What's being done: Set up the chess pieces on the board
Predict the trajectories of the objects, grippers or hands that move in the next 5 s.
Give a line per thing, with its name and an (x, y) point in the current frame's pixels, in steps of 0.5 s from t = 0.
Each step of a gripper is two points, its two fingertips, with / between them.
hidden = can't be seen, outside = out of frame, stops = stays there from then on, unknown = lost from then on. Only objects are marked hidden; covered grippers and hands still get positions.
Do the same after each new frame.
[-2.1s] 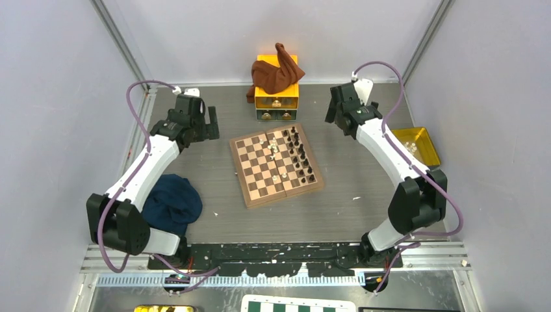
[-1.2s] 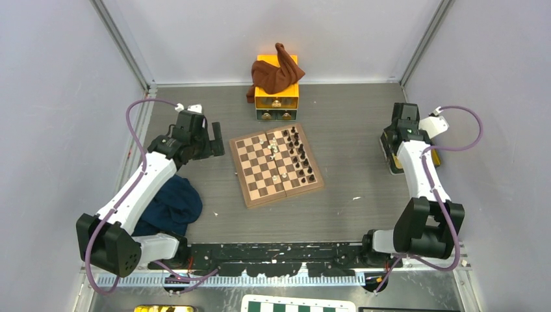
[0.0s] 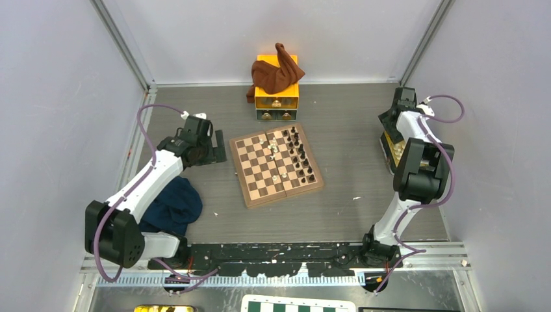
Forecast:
yellow tin with white chess pieces: (411, 149) (406, 146) (387, 135) (367, 126) (354, 125) (349, 126) stops
dark blue cloth: (169, 206) (169, 206) (169, 206) (169, 206) (169, 206) (169, 206) (169, 206) (169, 206) (168, 206) (162, 210) (158, 212)
robot's left gripper: (197, 162)/(223, 158) (196, 163)/(222, 159) (195, 165)/(221, 161) (197, 176)/(222, 172) (202, 180)/(227, 177) (206, 179)/(231, 177) (207, 180)/(232, 178) (207, 179)/(233, 177) (212, 178)/(231, 173) (218, 176)/(224, 173) (226, 168)/(229, 166)
robot's right gripper: (385, 125)/(393, 140) (383, 127)/(386, 133) (367, 119)/(369, 121) (337, 113)/(337, 113) (327, 112)/(327, 113) (325, 110)/(326, 111) (322, 110)/(324, 115) (321, 105)/(326, 114) (319, 104)/(325, 108) (321, 134)/(321, 134) (319, 150)/(319, 150)

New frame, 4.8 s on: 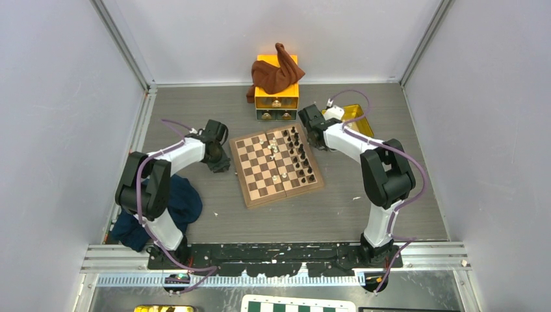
wooden chessboard: (276, 165) (276, 165) (277, 165) (278, 165) (279, 165) (280, 165) (281, 165) (283, 165) (288, 165) stops
robot's left gripper: (223, 170)/(226, 168) (229, 166)/(232, 165) (232, 166)/(234, 165) (232, 169)/(235, 168) (236, 169)/(238, 168) (236, 169)/(239, 168) (236, 169)/(239, 168) (234, 170)/(242, 168) (232, 170)/(245, 167) (235, 162)/(247, 159) (234, 161)/(247, 158)
robot's right gripper: (320, 144)/(320, 144) (317, 157)/(317, 157) (318, 160)/(318, 160) (318, 162)/(318, 162) (308, 167)/(308, 167) (312, 169)/(312, 169) (313, 161)/(317, 164) (314, 163)/(321, 165) (315, 170)/(322, 171) stops

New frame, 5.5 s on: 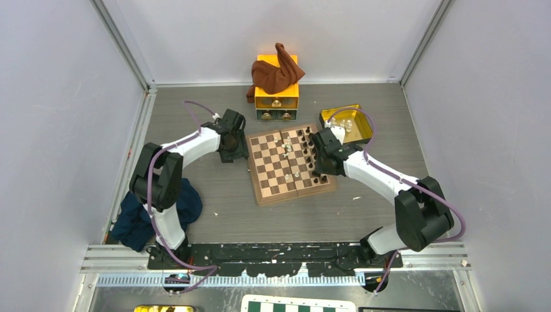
black chess piece: (317, 173) (317, 173) (317, 173) (317, 173) hidden hidden hidden (347, 163) stops
robot's right gripper: (320, 169)/(325, 170) (319, 169)/(324, 170) (317, 170)/(322, 171) (316, 171)/(323, 171) (316, 171)/(322, 172) (319, 171)/(320, 171) (321, 169)/(326, 170) (343, 159)/(353, 162) (345, 153)/(356, 156) (343, 156)/(352, 159) (344, 158)/(349, 160)

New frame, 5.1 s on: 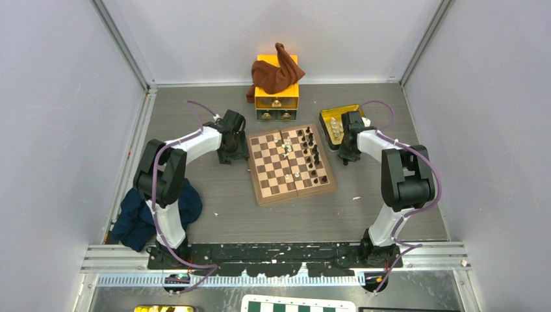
black chess piece: (345, 162) (344, 161) (341, 166) (335, 167) hidden hidden hidden hidden hidden hidden hidden
robot's left gripper: (231, 163)/(246, 159) (231, 163)/(246, 159) (230, 163)/(246, 159) (229, 160)/(248, 155) (239, 152)/(256, 147) (262, 151)/(277, 151) (272, 147)/(284, 148) (275, 142)/(286, 143) (277, 143)/(284, 143) stops
robot's right gripper: (344, 158)/(348, 159) (347, 157)/(347, 157) (347, 157)/(347, 157) (333, 162)/(333, 162) (311, 142)/(311, 142) (292, 130)/(292, 130) (281, 127)/(281, 127) (278, 133)/(278, 133) (279, 135)/(279, 135) (281, 137)/(281, 137) (281, 139)/(281, 139)

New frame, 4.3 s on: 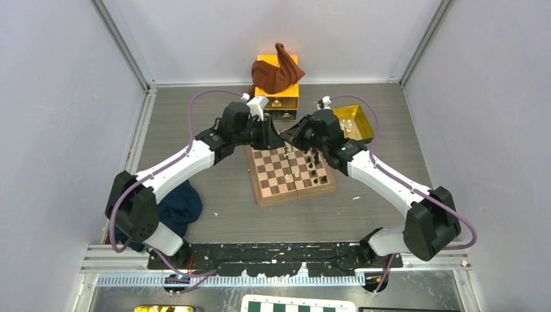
robot's left gripper: (278, 143)/(284, 143) (280, 144)/(284, 144) (279, 144)/(283, 144) (276, 143)/(280, 144) (275, 151)/(278, 152) (269, 157)/(272, 159) (268, 159)/(271, 162) (271, 159)/(274, 162) (273, 159)/(276, 162) (273, 159)/(276, 162) (267, 152)/(278, 162)
robot's right gripper: (280, 136)/(280, 136) (281, 138)/(281, 138) (282, 139)/(282, 139) (280, 139)/(283, 142) (283, 144)/(289, 148) (287, 141)/(292, 145) (279, 149)/(283, 154) (273, 149)/(277, 155) (272, 150)/(275, 155) stops

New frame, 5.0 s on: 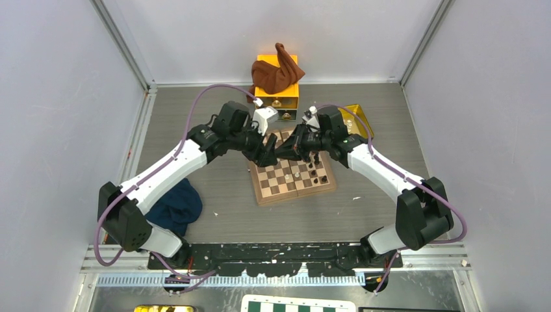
robot's left gripper: (266, 152)/(277, 162) (261, 146)/(274, 156) (255, 143)/(270, 153) (253, 144)/(268, 154) (251, 146)/(267, 156) (248, 148)/(264, 158) stops
robot's right gripper: (273, 154)/(273, 155) (279, 159)/(279, 159) (300, 157)/(301, 157) (331, 169)/(332, 169) (332, 163)/(333, 163) (324, 159)/(325, 159) (322, 159)/(322, 159) (322, 164)/(323, 164) stops

